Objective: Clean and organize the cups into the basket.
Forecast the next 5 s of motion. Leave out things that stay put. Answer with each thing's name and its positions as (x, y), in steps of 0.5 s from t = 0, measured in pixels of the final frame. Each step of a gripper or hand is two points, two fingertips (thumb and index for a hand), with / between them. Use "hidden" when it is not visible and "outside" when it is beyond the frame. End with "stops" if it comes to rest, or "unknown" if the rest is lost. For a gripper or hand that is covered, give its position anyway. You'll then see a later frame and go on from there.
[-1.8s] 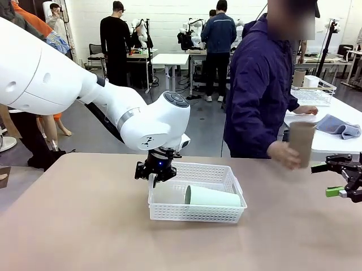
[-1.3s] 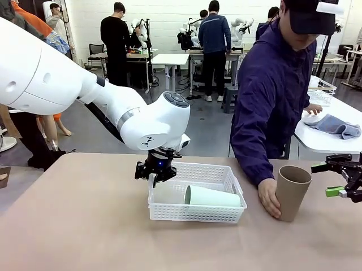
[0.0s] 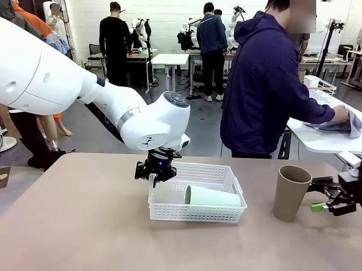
brown cup: (292, 193) (292, 193) (290, 193) (292, 191) (304, 168) (328, 130) (300, 119) (253, 137) (226, 151) (219, 157) (215, 161)
brown cup: (299, 78) (299, 78) hidden hidden hidden (311, 81) hidden hidden hidden hidden hidden
blue cloth: (338, 123) (333, 105) (324, 87) (321, 80) (314, 82) (305, 89) (305, 87) hidden (307, 103) (315, 98) (317, 98)
hand on the left: (347, 112)/(351, 117) (336, 102)/(341, 106) (326, 85)/(331, 87) (320, 77)/(324, 79) (311, 80)/(316, 83) (309, 90)/(313, 93) outside outside outside outside outside
hand on the right: outside outside outside (303, 69)/(308, 66) outside (322, 85)/(331, 86) (321, 79)/(328, 77) outside (322, 86)/(331, 88) outside outside
robot's right gripper: (302, 191)/(313, 208) (288, 191)/(301, 207) (275, 196)/(286, 208) (278, 201)/(279, 203) (288, 165)/(302, 176) (307, 136)/(322, 145) (294, 130)/(304, 139) (247, 145)/(249, 153) (225, 162)/(228, 169) (219, 164)/(223, 171) (213, 170)/(218, 178)

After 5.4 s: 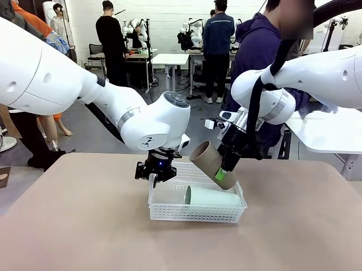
brown cup: (213, 164) (202, 181) (207, 182) stops
brown cup: hidden hidden hidden (326, 86) hidden (319, 91) (316, 85) (314, 92) (316, 95) (301, 139) (305, 190)
blue cloth: (314, 100) (305, 100) (317, 98) (320, 101) (312, 94) (315, 101) (338, 103) (338, 129) (330, 129) stops
hand on the left: outside outside outside outside (326, 82)/(331, 86) (320, 97)/(324, 100) (341, 98)/(346, 101) (326, 125)/(328, 130) (320, 98)/(324, 102) (296, 142)/(301, 150) (295, 183)/(295, 196)
hand on the right: outside outside outside outside (305, 81)/(313, 79) (309, 88)/(318, 85) (303, 88)/(313, 79) (300, 94)/(313, 85) (303, 95)/(312, 89) (313, 111)/(323, 110) (312, 112)/(321, 112)
robot's right gripper: (212, 172)/(216, 179) (211, 167)/(216, 177) (211, 167)/(216, 176) (232, 146)/(239, 155) (321, 149)/(335, 163) (334, 157)/(347, 171) (338, 154)/(351, 168) stops

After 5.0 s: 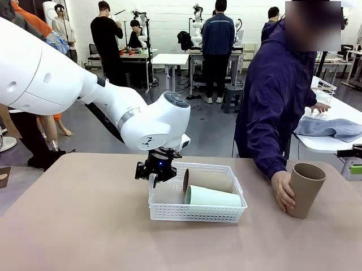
brown cup: (305, 190) (304, 190) (304, 190) (304, 190) (304, 190) (304, 190) (304, 190) (302, 189) (307, 172) (320, 125) (324, 116)
blue cloth: (330, 129) (330, 129) (327, 128) (323, 127) (322, 127) (324, 128) (326, 125) (325, 124) (324, 126) (321, 126) (321, 126)
hand on the left: (295, 183)/(295, 196) (291, 172)/(275, 191) (297, 152)/(289, 166) (302, 132)/(302, 141) (320, 128)/(323, 133) (345, 134)/(350, 136) (326, 112)/(330, 112) (324, 115)/(331, 117) (352, 117)/(359, 117) outside outside
hand on the right: (312, 112)/(321, 112) (312, 112)/(320, 112) (300, 110)/(307, 109) (289, 108)/(293, 105) outside outside (298, 113)/(302, 113) (301, 113)/(307, 111) outside outside outside
robot's right gripper: (338, 155)/(350, 169) (337, 160)/(350, 174) (329, 190)/(342, 203) (318, 190)/(332, 203) (310, 187)/(324, 202) (299, 187)/(314, 204) (290, 192)/(300, 204) (290, 196)/(296, 202) (295, 173)/(306, 183) (308, 123)/(318, 130) (309, 124)/(318, 131)

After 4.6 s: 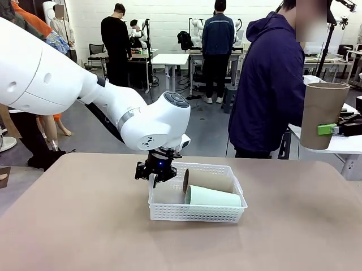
brown cup: (323, 115) (324, 117) (269, 122) (234, 153) (227, 160) (217, 170) (214, 174) (215, 177) (215, 179) (212, 177) (212, 177)
hand on the right: outside outside outside (301, 113)/(306, 111) (299, 113)/(304, 112) (308, 119)/(313, 116) stops
robot's right gripper: (308, 123)/(317, 130) (309, 124)/(319, 131) (266, 128)/(274, 137) (237, 161)/(244, 170) (231, 167)/(237, 176) (220, 175)/(227, 184) (218, 179)/(225, 188) (218, 179)/(226, 189) (218, 170)/(227, 181) (259, 134)/(273, 147) (334, 155)/(356, 172)

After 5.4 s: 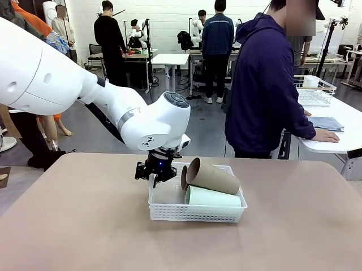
white plastic basket: (196, 193) (196, 193) (196, 193) (196, 193) (196, 193) (196, 193) (196, 193) (171, 188) (140, 184) (109, 182) (85, 180)
mint green cup: (212, 199) (212, 199) (212, 199) (212, 199) (212, 199) (212, 199) (212, 199) (187, 194) (156, 191) (124, 188) (99, 186)
brown cup: (205, 180) (205, 180) (205, 180) (205, 180) (205, 180) (205, 180) (205, 180) (183, 176) hidden hidden hidden
brown cup: (212, 177) (212, 177) (212, 177) (212, 177) (212, 177) (212, 177) (212, 177) (188, 172) (158, 168) (128, 165) (104, 164)
robot's left gripper: (153, 186)/(152, 186) (153, 186)/(152, 186) (153, 186)/(152, 186) (153, 186)/(152, 186) (153, 186)/(152, 186) (153, 186)/(152, 186) (153, 186)/(152, 186) (137, 183)/(136, 182) (74, 176)/(72, 176) (61, 181)/(59, 181) (61, 175)/(48, 174)
robot's right gripper: (349, 156)/outside (348, 157)/outside (348, 157)/outside (350, 158)/outside outside outside stops

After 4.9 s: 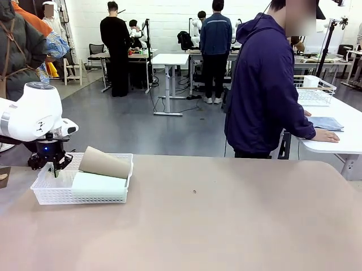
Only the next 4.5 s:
robot's left gripper: (60, 176)/(49, 175) (65, 175)/(46, 174) (68, 171)/(43, 169) (68, 171)/(40, 170) (51, 173)/(16, 174) (48, 167)/(11, 168) (51, 166)/(17, 169) (6, 134)/outside outside outside

